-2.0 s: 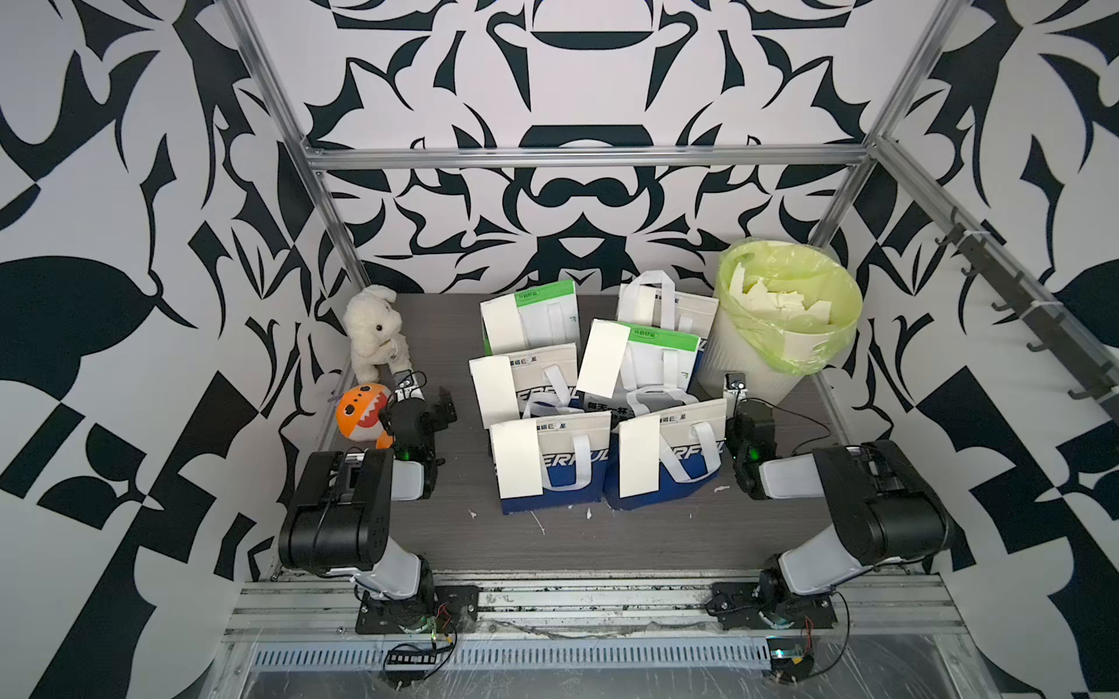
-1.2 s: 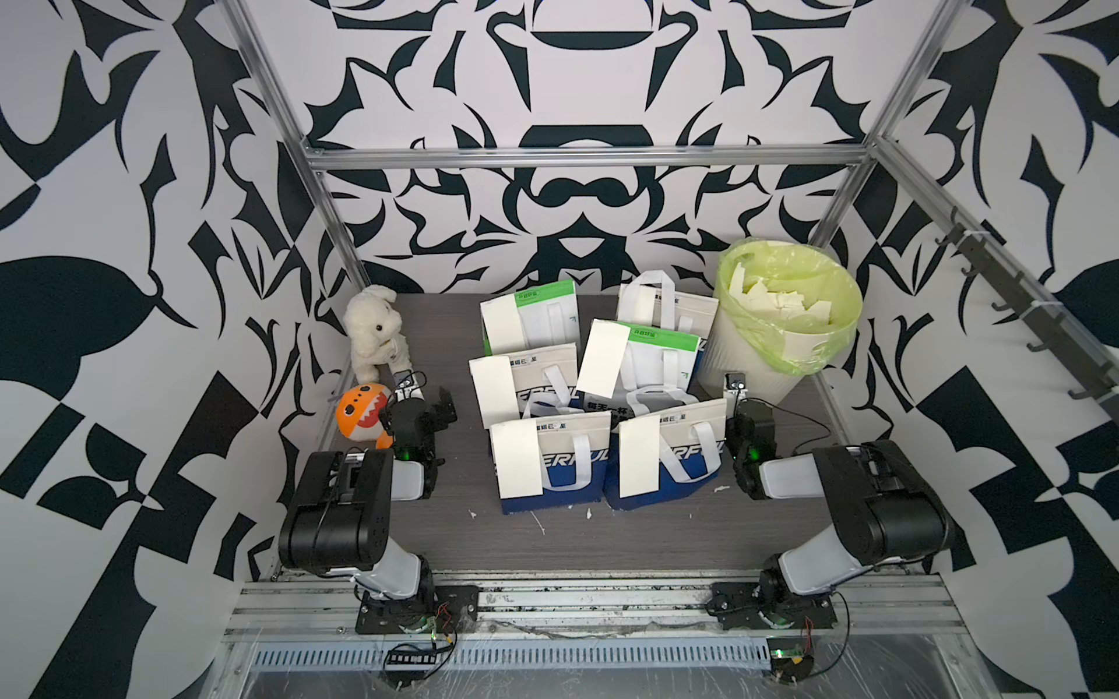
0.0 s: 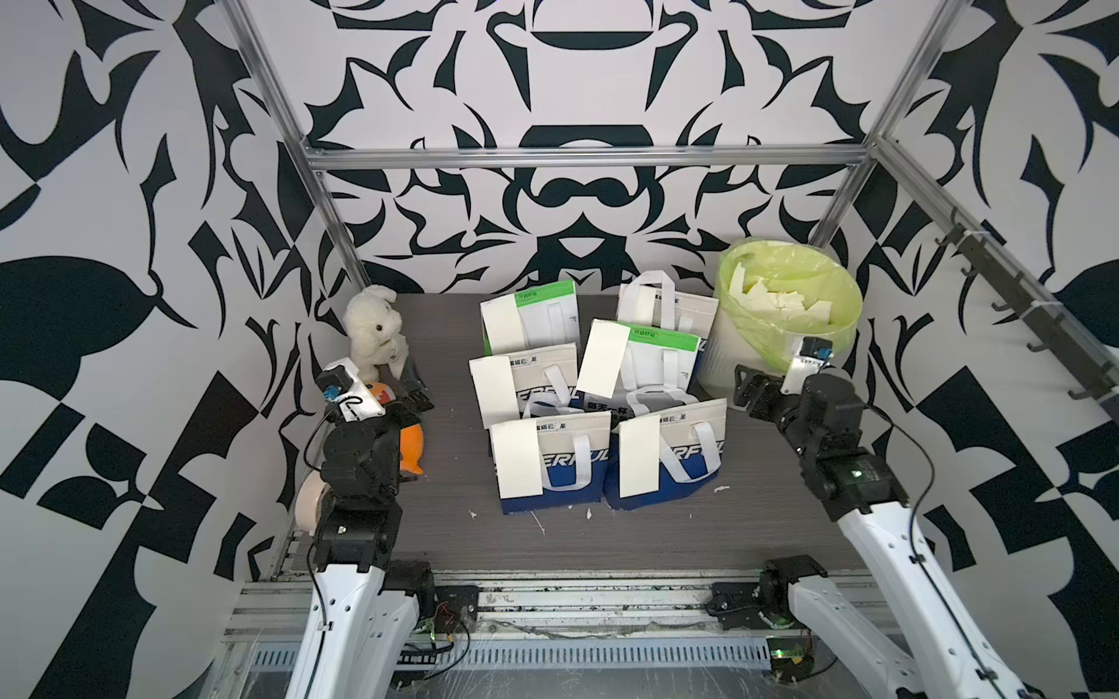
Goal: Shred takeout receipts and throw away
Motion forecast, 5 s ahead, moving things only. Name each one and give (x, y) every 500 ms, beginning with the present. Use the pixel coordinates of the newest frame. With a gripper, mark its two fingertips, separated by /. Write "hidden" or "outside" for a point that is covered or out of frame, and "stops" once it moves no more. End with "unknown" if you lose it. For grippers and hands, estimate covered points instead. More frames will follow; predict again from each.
bin with green liner: (782, 323) (782, 323) (782, 323) (782, 325) (789, 334) (813, 377) (825, 411) stops
robot's left gripper: (362, 376)/(414, 358) (430, 384)/(475, 382) (433, 405)/(479, 410) (436, 411)/(481, 416) (433, 416)/(479, 422) (437, 401)/(483, 412) (527, 397)/(562, 433) (604, 413)/(626, 443) (621, 410)/(632, 425) (632, 424)/(633, 425) (621, 432)/(621, 433)
robot's right gripper: (739, 369)/(779, 380) (740, 273)/(781, 286) (714, 280)/(744, 285) (716, 289)/(732, 290) (727, 295)/(727, 295) (747, 333)/(748, 333) (743, 366)/(771, 368) (742, 375)/(766, 376) (718, 408)/(733, 410) (689, 427)/(709, 429) (642, 432)/(660, 431)

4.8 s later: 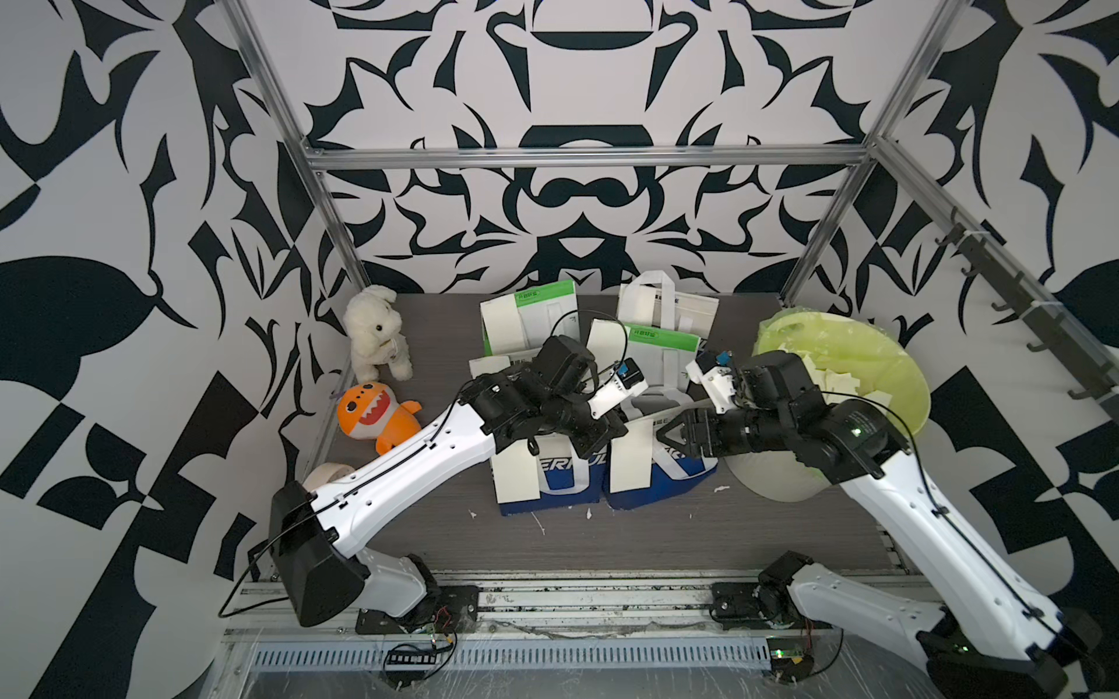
white paper receipt: (631, 456) (629, 458) (628, 460) (625, 460) (618, 447) (619, 434) (628, 426) (647, 429) stops
robot's left gripper: (624, 430)/(624, 431) (624, 431)/(624, 432) (622, 429)/(623, 430) (622, 426)/(623, 427) (606, 399)/(625, 436) (590, 396)/(607, 430) (598, 407)/(614, 439) (603, 389)/(619, 431) (634, 384)/(644, 414) (643, 395)/(647, 408) (647, 404)/(647, 404)
robot's right gripper: (653, 435)/(674, 435) (632, 426)/(646, 425) (621, 432)/(626, 431) (618, 432)/(627, 431) (616, 421)/(616, 421) (616, 413)/(616, 413) (620, 406)/(620, 406) (648, 411)/(648, 411) (649, 421)/(649, 421) stops

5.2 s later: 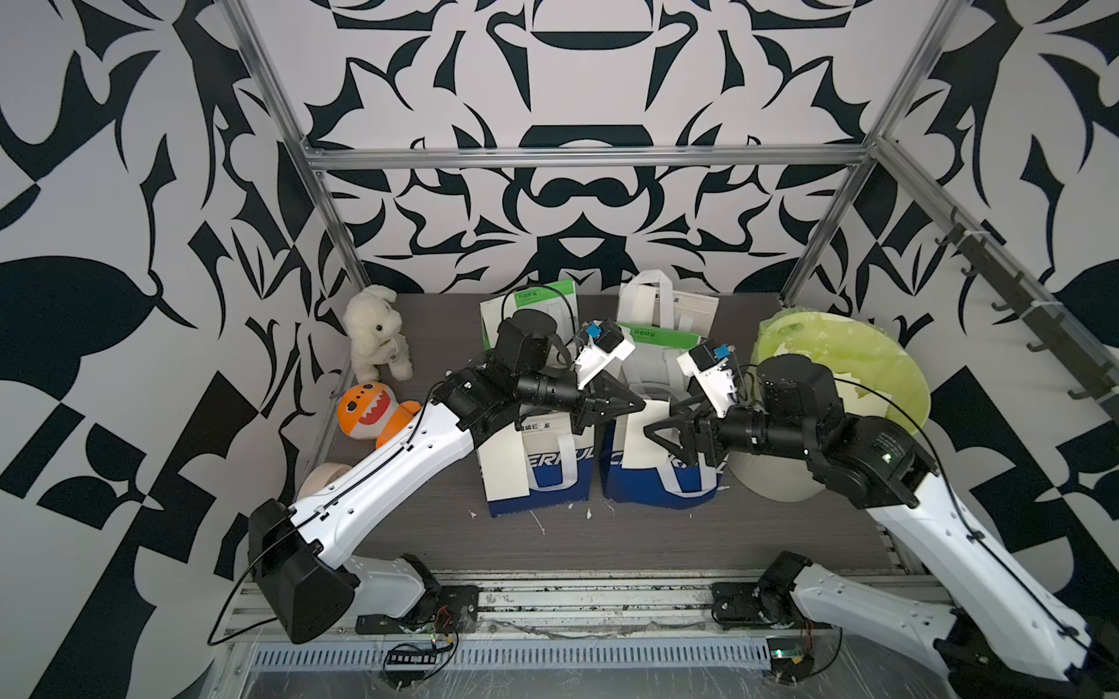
robot's right gripper: (642, 430)/(663, 413) (657, 444)/(673, 413) (641, 434)/(652, 406) (648, 411)/(644, 394) (644, 418)/(640, 406) (642, 411)/(642, 411) (642, 409)/(642, 409) (641, 412)/(641, 412) (642, 409)/(642, 409) stops

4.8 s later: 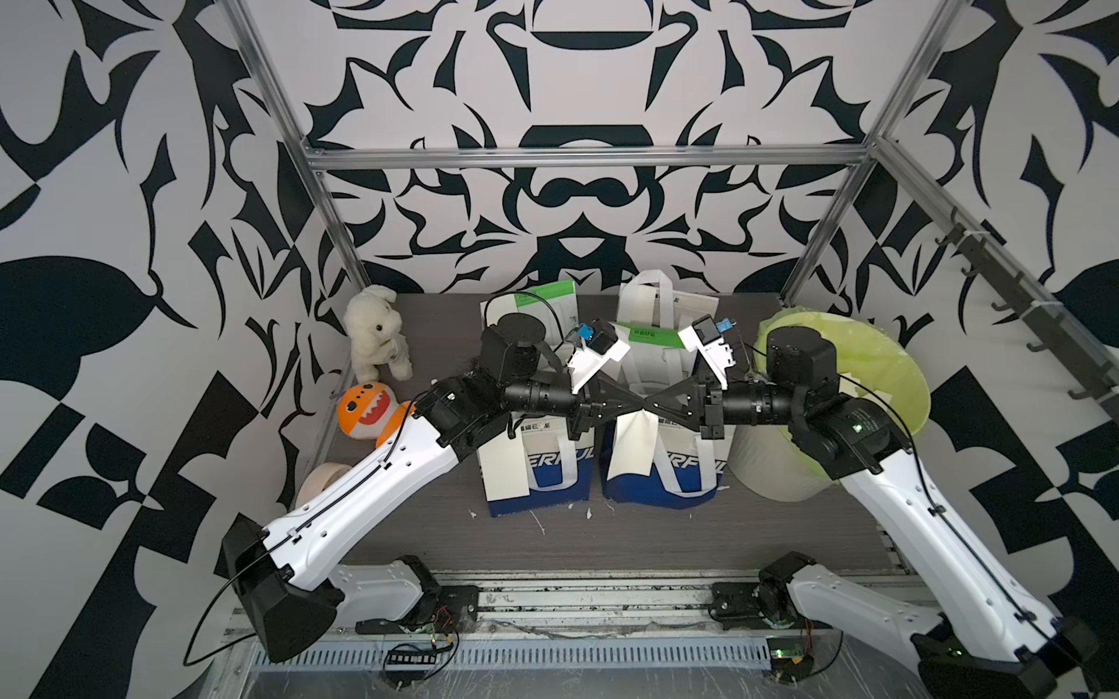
white paper receipt: (633, 439) (636, 414) (618, 405) (590, 406) (580, 429) (589, 430) (605, 416) (622, 398) (633, 386) (636, 385) (641, 396)
torn receipt strip: hidden (647, 414) (648, 397) (663, 380) (780, 366) (807, 380) hidden hidden hidden hidden hidden
robot's left gripper: (644, 405)/(644, 405) (641, 411)/(641, 411) (619, 414)/(619, 414) (590, 410)/(590, 411) (584, 404)/(585, 405) (595, 400)/(596, 400) (609, 391)/(609, 392) (615, 363)/(615, 363) (610, 347)/(610, 347) (603, 347)/(620, 369) (599, 346)/(620, 414)
robot's right gripper: (641, 405)/(641, 405) (638, 397)/(638, 397) (643, 385)/(643, 384) (679, 351)/(679, 351) (798, 308)/(798, 308) (811, 349)/(858, 354) (746, 339)/(784, 342) (686, 376)/(693, 358) (631, 404)/(633, 388) (634, 398)/(634, 398) (648, 421)/(648, 421)

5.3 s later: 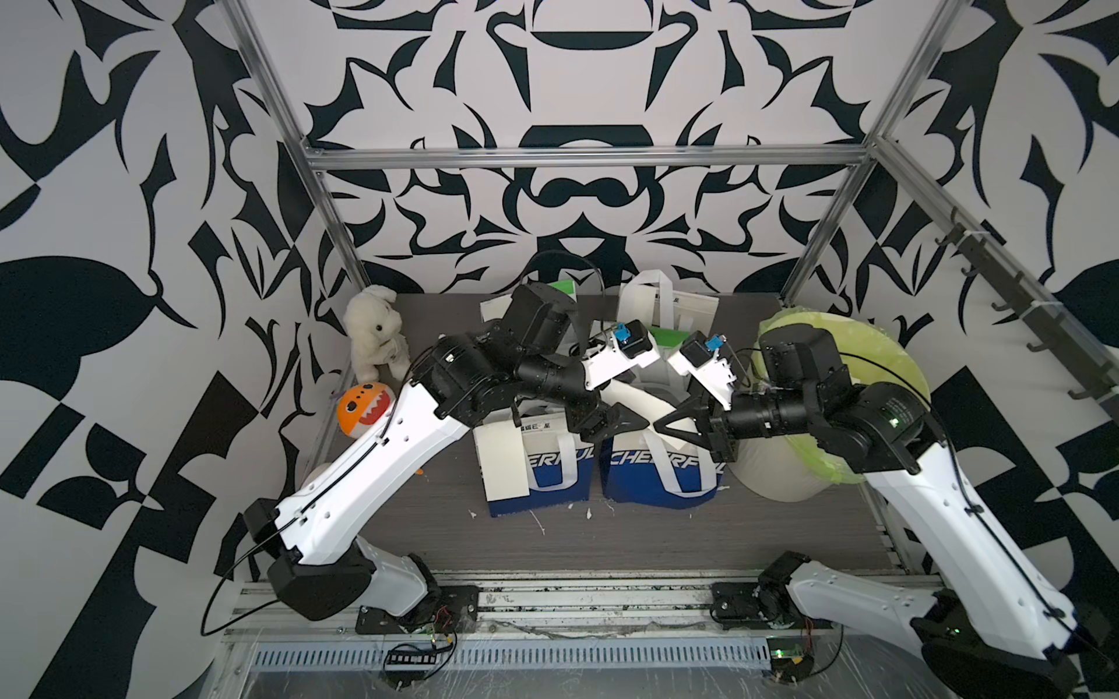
robot's left gripper: (634, 380)/(645, 424) (649, 384)/(655, 410) (649, 398)/(652, 410) (648, 407)/(648, 408) (646, 406)/(646, 407) (648, 403)/(648, 404) (648, 404)/(648, 404) (644, 406)/(644, 406) (625, 396)/(626, 396) stops
robot's right gripper: (650, 426)/(650, 426) (650, 427)/(650, 427) (649, 426)/(649, 426) (645, 428)/(654, 410) (647, 415)/(653, 401) (643, 409)/(645, 401) (647, 405)/(647, 405) (643, 390)/(643, 390) (652, 380)/(653, 380) (794, 331)/(795, 331) (766, 361)/(824, 370)

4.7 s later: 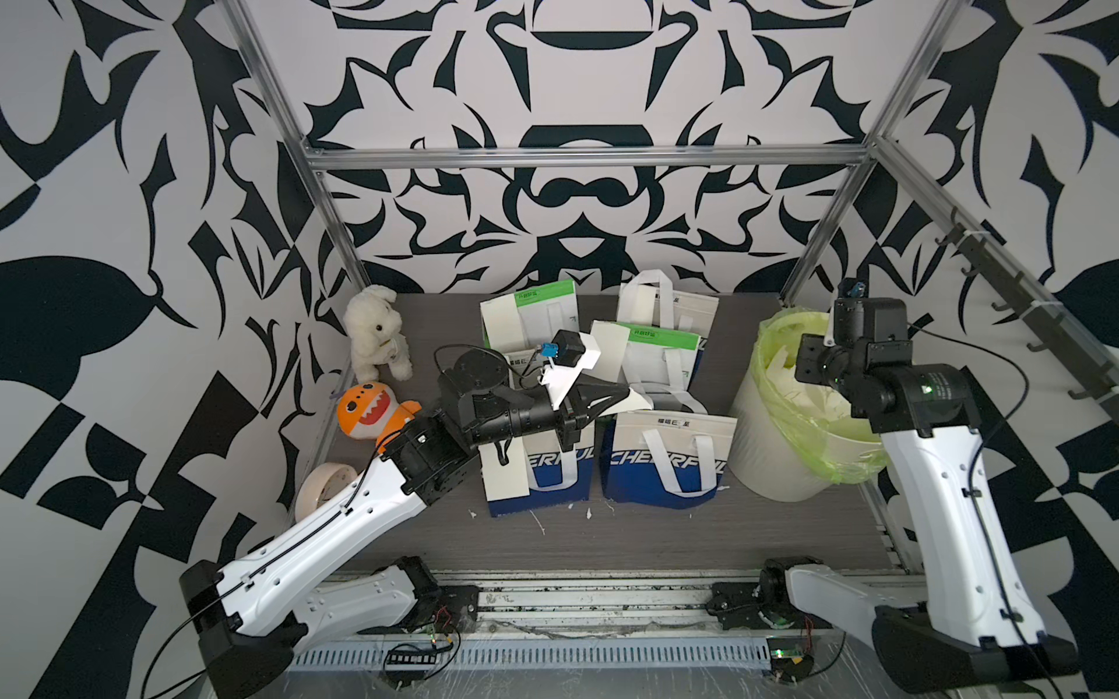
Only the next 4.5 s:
white paper receipt: (624, 402) (627, 405) (637, 402) (637, 396) (644, 386) (766, 362) (799, 378) stops
robot's left gripper: (629, 391)/(629, 392) (632, 394)/(632, 394) (645, 389)/(645, 389) (649, 389)/(649, 389) (633, 365)/(659, 409) (556, 347)/(601, 389) (500, 354)/(550, 385) (458, 346)/(510, 361) (464, 362)/(496, 369) (469, 415)/(491, 417)
robot's right gripper: (800, 354)/(835, 359) (746, 349)/(788, 355) (678, 388)/(686, 369) (644, 401)/(647, 393) (651, 388)/(651, 388) (768, 354)/(769, 354) (800, 380)/(841, 391) (772, 361)/(821, 371) (688, 354)/(709, 349) (562, 424)/(583, 413)

